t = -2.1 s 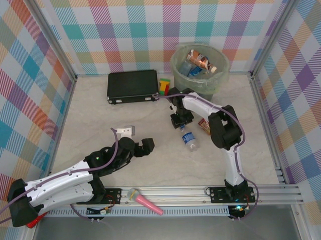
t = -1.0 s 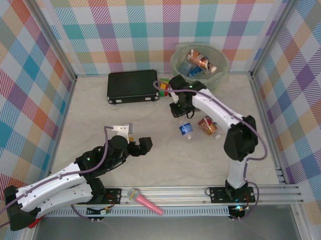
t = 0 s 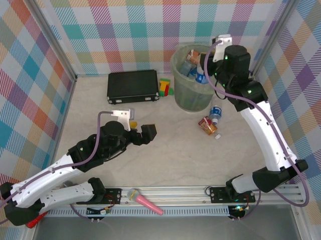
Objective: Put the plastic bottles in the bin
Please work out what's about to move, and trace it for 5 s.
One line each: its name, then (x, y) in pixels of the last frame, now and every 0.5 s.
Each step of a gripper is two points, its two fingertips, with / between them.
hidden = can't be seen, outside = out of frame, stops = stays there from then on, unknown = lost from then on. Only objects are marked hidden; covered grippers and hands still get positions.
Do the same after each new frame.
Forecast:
clear water bottle with blue cap: (202, 76) (206, 72) (211, 69) (211, 69) (209, 71) (207, 73) (207, 73) (207, 73) (207, 75) (205, 78) (204, 79)
brown and white labelled bottle: (200, 61) (199, 65) (198, 69) stops
robot's left gripper: (137, 124)/(155, 126) (140, 122)/(158, 125) (140, 121)/(158, 124) (139, 121)/(158, 123) (137, 121)/(156, 123) (136, 121)/(155, 123) (135, 122)/(154, 124) (133, 122)/(151, 124) (132, 124)/(150, 126) stops
robot's right gripper: (205, 54)/(211, 53) (219, 37)/(224, 37) (216, 47)/(221, 47) (210, 47)/(214, 46) (206, 58)/(211, 57) (202, 58)/(214, 56) (210, 45)/(216, 44) (207, 55)/(211, 54) (210, 59)/(213, 58) (212, 66)/(215, 66) (214, 65)/(225, 66)

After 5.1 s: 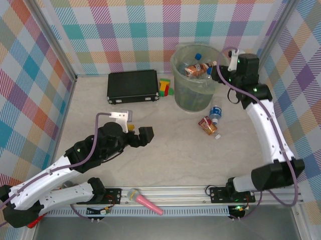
amber bottle with red label: (209, 127) (209, 127) (209, 127) (208, 127) (208, 126) (207, 125) (207, 125) (211, 124) (219, 119) (219, 97) (215, 71)
robot's left gripper: (134, 126)/(152, 128) (144, 127)/(161, 129) (147, 127)/(164, 130) (147, 128)/(164, 130) (150, 128)/(166, 132) (151, 129)/(168, 133) (152, 129)/(168, 133) (151, 128)/(168, 132) (149, 126)/(166, 130) (144, 120)/(162, 124) (145, 117)/(163, 121)
robot's right gripper: (216, 69)/(228, 70) (218, 111)/(228, 117) (217, 133)/(220, 144) (219, 134)/(217, 145) (219, 132)/(216, 143) (222, 126)/(219, 137) (219, 125)/(217, 135) (219, 127)/(218, 132) (231, 120)/(231, 125) (247, 91)/(249, 96) (240, 44)/(245, 48)

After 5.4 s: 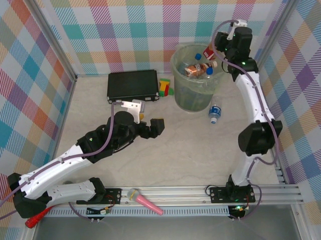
amber bottle with red label: (213, 50) (205, 56) (207, 53) (212, 58) (210, 61) (193, 63) (190, 62) (191, 61) (193, 60) (196, 62) (198, 61)
brown and white labelled bottle: (200, 69) (199, 70) (199, 70) (198, 70) (195, 69) (194, 70) (193, 71) stops
robot's left gripper: (144, 116)/(162, 120) (141, 116)/(160, 120) (138, 116)/(157, 119) (137, 116)/(156, 120) (137, 116)/(156, 120) (137, 116)/(156, 120) (137, 116)/(155, 120) (136, 117)/(155, 120) (134, 118)/(153, 121) stops
robot's right gripper: (220, 35)/(226, 36) (205, 42)/(211, 41) (207, 36)/(213, 36) (214, 42)/(220, 42) (214, 42)/(220, 42) (188, 42)/(194, 41) (185, 48)/(191, 46) (192, 32)/(199, 31) (191, 43)/(198, 43) (196, 43)/(202, 42) (199, 45)/(207, 43)

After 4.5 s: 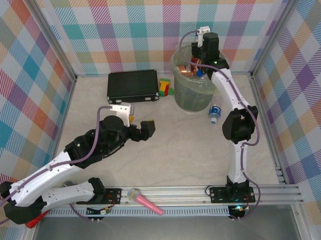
clear water bottle with white cap: (215, 110) (215, 110) (215, 110) (215, 110) (215, 110) (215, 110) (215, 110) (216, 110) (217, 108) (229, 99) (233, 76)
robot's left gripper: (134, 118)/(152, 121) (133, 118)/(152, 121) (133, 118)/(152, 121) (133, 118)/(152, 121) (138, 120)/(156, 124) (150, 122)/(167, 127) stops
robot's right gripper: (196, 43)/(202, 42) (199, 45)/(207, 43) (187, 51)/(202, 46) (182, 52)/(197, 48) (202, 61)/(221, 63) (221, 98)/(235, 104) (211, 121)/(220, 127) (210, 122)/(217, 127) (213, 118)/(216, 120) (223, 112)/(226, 114) (228, 90)/(232, 92)

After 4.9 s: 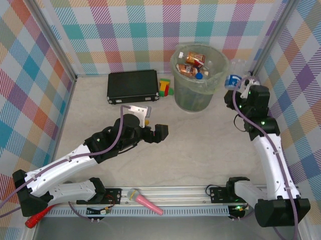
clear water bottle with white cap: (234, 79) (223, 62) (217, 59) (215, 61) (212, 64) stops
robot's left gripper: (149, 122)/(166, 126) (136, 115)/(155, 118) (131, 115)/(151, 117) (131, 115)/(151, 116) (130, 115)/(150, 116) (129, 115)/(149, 117) (128, 116)/(148, 117) (124, 116)/(144, 117) (120, 116)/(141, 116) (102, 124)/(122, 121) (89, 125)/(106, 119)
robot's right gripper: (229, 94)/(233, 95) (219, 73)/(223, 75) (210, 69)/(222, 74) (213, 69)/(218, 71) (205, 66)/(211, 68) (206, 62)/(213, 65) (207, 49)/(214, 52) (204, 54)/(211, 56) (211, 59)/(223, 64) (216, 107)/(234, 111) (223, 124)/(241, 129)

